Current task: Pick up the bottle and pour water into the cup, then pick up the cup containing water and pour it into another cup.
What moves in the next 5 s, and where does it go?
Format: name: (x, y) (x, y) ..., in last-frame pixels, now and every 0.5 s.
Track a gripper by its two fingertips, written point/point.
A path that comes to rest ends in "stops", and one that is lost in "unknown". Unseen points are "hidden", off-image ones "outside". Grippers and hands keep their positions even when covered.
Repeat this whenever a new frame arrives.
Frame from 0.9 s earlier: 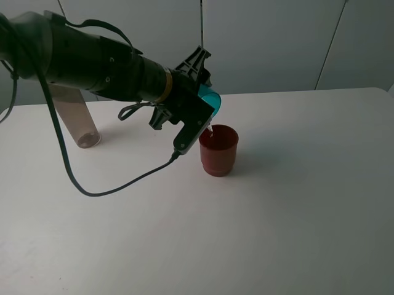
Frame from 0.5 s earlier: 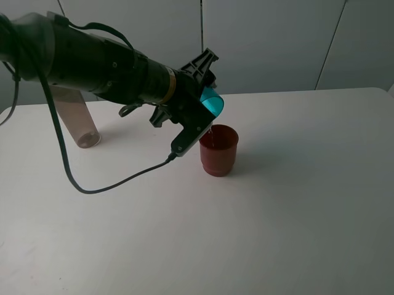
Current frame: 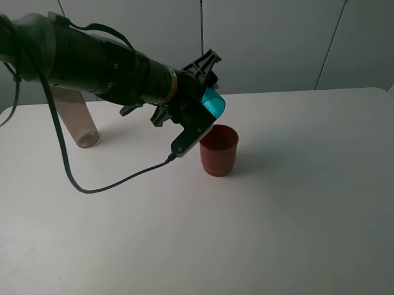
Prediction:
teal translucent cup: (209, 101) (208, 100) (184, 72) (160, 73) (164, 112) (165, 122) stops
black robot gripper: (201, 112)/(217, 85) (202, 112)/(216, 85) (197, 86)/(179, 64) (180, 81)/(152, 70) (182, 115)/(155, 107) (184, 123)/(157, 114) (183, 107)/(154, 96) (177, 79)/(148, 66) outside outside outside

